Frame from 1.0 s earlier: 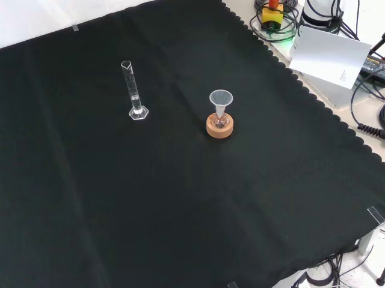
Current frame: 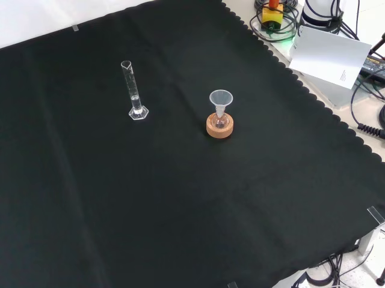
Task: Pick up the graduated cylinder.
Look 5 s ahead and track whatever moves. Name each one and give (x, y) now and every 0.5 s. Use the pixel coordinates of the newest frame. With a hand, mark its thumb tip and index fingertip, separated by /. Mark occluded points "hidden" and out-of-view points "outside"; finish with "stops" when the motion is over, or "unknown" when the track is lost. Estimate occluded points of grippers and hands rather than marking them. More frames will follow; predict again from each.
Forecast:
five-fingered robot hand: outside outside outside outside outside (144, 29)/(106, 25) (148, 44)/(111, 42) (153, 63)/(113, 60) (151, 75)/(112, 72) (148, 82)/(109, 78) (147, 87)/(109, 84)

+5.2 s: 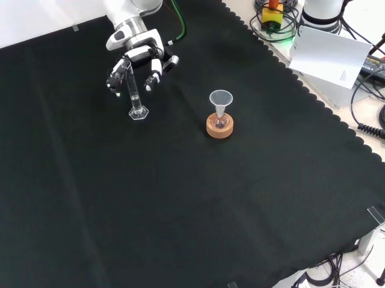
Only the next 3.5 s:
clear glass graduated cylinder: (134, 92) (134, 92) (134, 92) (134, 92) (134, 90) (137, 83) (140, 75) (142, 71)
five-fingered robot hand: (147, 89)/(109, 86) (147, 91)/(111, 90) (145, 91)/(113, 92) (142, 92)/(116, 94) (141, 91)/(119, 94) (143, 84)/(125, 88) (146, 78)/(130, 81) (147, 74)/(134, 77)

